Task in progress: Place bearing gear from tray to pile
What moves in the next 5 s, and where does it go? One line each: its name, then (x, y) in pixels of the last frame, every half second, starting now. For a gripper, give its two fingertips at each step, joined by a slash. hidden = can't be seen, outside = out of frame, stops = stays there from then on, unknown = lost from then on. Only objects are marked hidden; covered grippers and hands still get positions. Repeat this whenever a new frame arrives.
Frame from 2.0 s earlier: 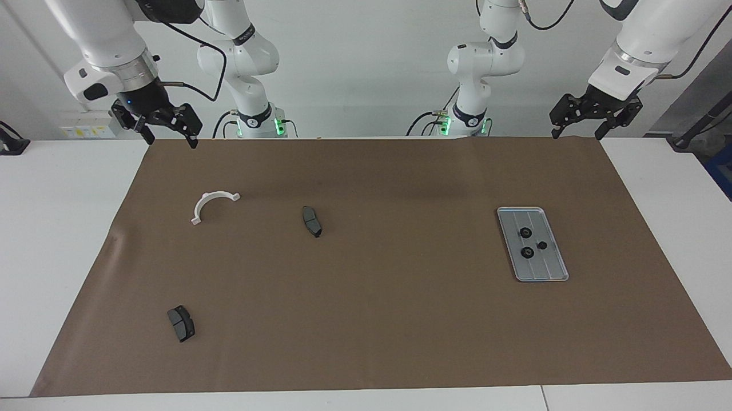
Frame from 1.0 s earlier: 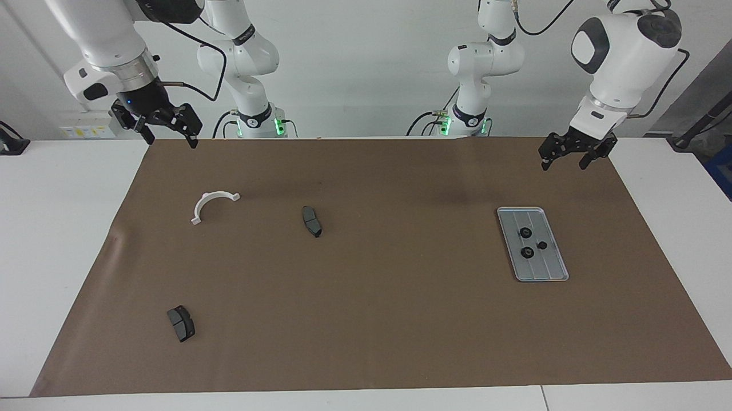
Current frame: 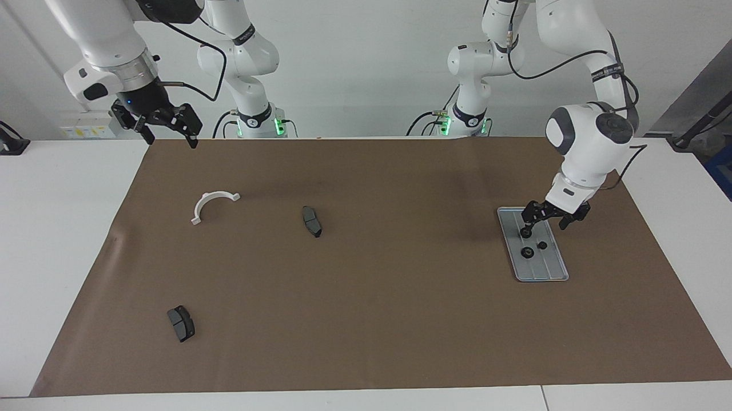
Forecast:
black bearing gear: (527, 252) (527, 252) (527, 252) (527, 252) (513, 253) (464, 243) (399, 225) (364, 221) stops
robot's left gripper: (523, 245)/(551, 244) (518, 251)/(542, 250) (518, 252)/(536, 252) (522, 253)/(533, 253) (501, 254)/(513, 252) (404, 231)/(415, 228) (360, 220)/(370, 218) (348, 222)/(374, 217) (425, 245)/(452, 231) (504, 243)/(531, 233) (526, 236)/(551, 231)
robot's right gripper: (152, 141)/(193, 145) (153, 141)/(193, 145) (153, 141)/(193, 145) (154, 141)/(194, 145) (156, 142)/(196, 145) (155, 142)/(196, 146) (156, 146)/(196, 149) (161, 158)/(202, 160) (222, 176)/(261, 175) (305, 198)/(339, 198) (344, 215)/(375, 213)

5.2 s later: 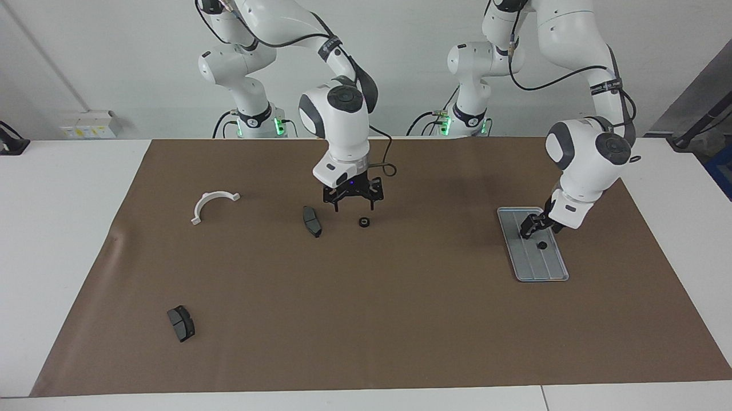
black bearing gear: (364, 221) (364, 221) (364, 221) (364, 221) (364, 221) (356, 223) (332, 227) (241, 243) (203, 266) stops
black bearing gear: (525, 232) (525, 232) (525, 232) (528, 238) (502, 243) (466, 240) (436, 233) (386, 227) stops
robot's left gripper: (520, 234)/(545, 229) (514, 231)/(535, 227) (518, 231)/(528, 229) (525, 236)/(533, 234) (490, 242)/(499, 240) (460, 238)/(469, 236) (426, 231)/(435, 228) (377, 225)/(386, 223) (370, 227)/(395, 223) (474, 239)/(502, 228) (542, 241)/(571, 235)
robot's right gripper: (350, 219)/(380, 217) (348, 221)/(377, 220) (353, 224)/(379, 222) (354, 225)/(378, 223) (356, 227)/(376, 225) (359, 227)/(370, 226) (325, 230)/(337, 229) (226, 249)/(240, 249) (195, 271)/(208, 271) (190, 273)/(218, 272) (251, 245)/(286, 243)

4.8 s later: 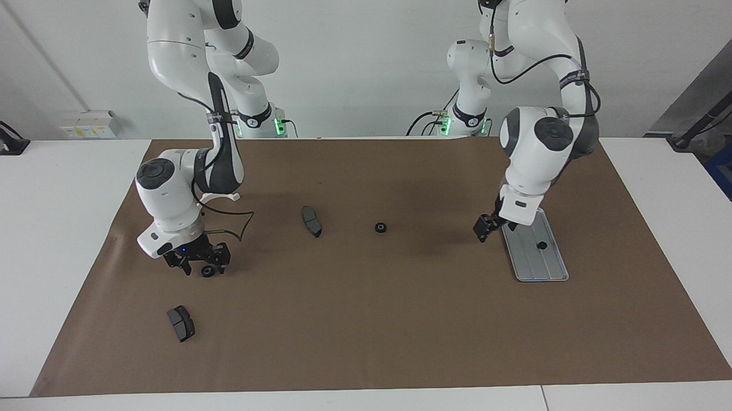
black bearing gear: (381, 227) (381, 227) (381, 227) (381, 227) (381, 227) (379, 228) (363, 233) (291, 240) (248, 244) (236, 245) (242, 244)
small black bearing gear: (542, 245) (542, 245) (542, 245) (542, 245) (537, 246) (519, 251) (474, 248) (411, 231) (382, 223) (375, 223) (375, 223)
robot's left gripper: (525, 241)/(553, 233) (537, 246)/(564, 241) (531, 249)/(553, 245) (533, 249)/(547, 246) (536, 249)/(543, 247) (521, 253)/(528, 251) (485, 253)/(492, 250) (405, 233)/(413, 231) (368, 222)/(378, 220) (363, 225)/(392, 220) (457, 233)/(486, 221)
robot's right gripper: (216, 260)/(251, 259) (301, 229)/(334, 226) (358, 220)/(388, 216) (366, 229)/(395, 225) (367, 232)/(395, 228) (375, 234)/(389, 232) (369, 237)/(381, 236) (287, 241)/(300, 241) (226, 250)/(239, 249) (235, 249)/(247, 248) (238, 248)/(271, 246)

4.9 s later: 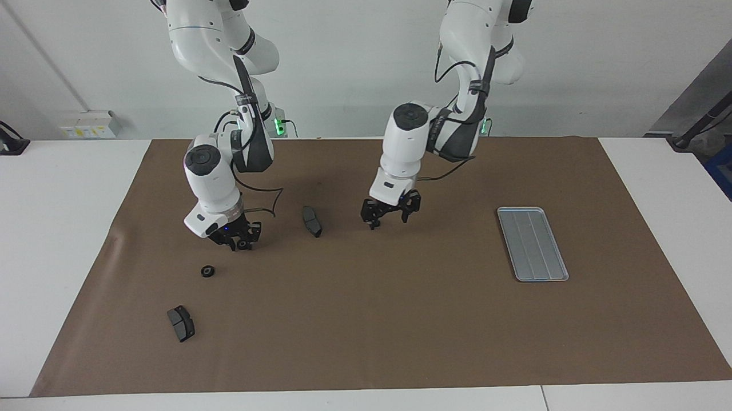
small black bearing gear: (375, 223) (375, 223) (375, 223) (375, 223) (375, 223) (375, 223) (376, 225) (375, 226) (265, 266) (239, 283) (241, 283)
robot's left gripper: (435, 233)/(463, 222) (512, 226)/(543, 218) (544, 181)/(578, 174) (558, 151)/(597, 147) (557, 167)/(597, 165) (578, 165)/(619, 165) (582, 160)/(623, 160) (565, 161)/(605, 162) (561, 162)/(602, 163) stops
robot's right gripper: (230, 250)/(259, 248) (284, 233)/(318, 232) (344, 219)/(376, 216) (365, 221)/(394, 217) (363, 226)/(391, 221) (371, 228)/(382, 227) (373, 229)/(381, 228) (321, 245)/(330, 244) (245, 276)/(254, 276) (232, 286)/(244, 286) (214, 281)/(249, 280)

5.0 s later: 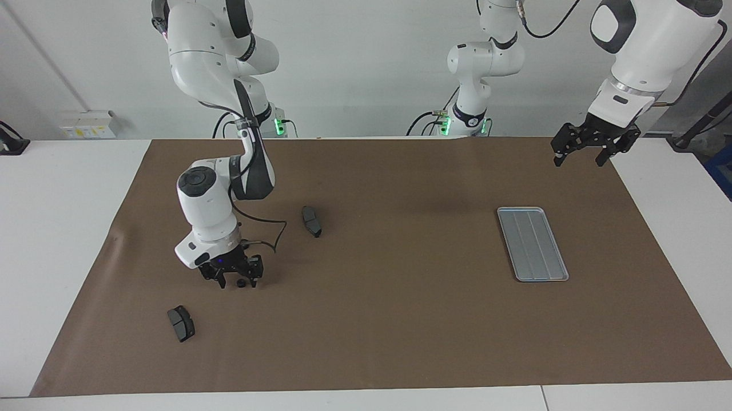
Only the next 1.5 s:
robot's right gripper: (213, 280)/(248, 279) (179, 227)/(218, 229) (161, 161)/(202, 165) (154, 146)/(195, 150)

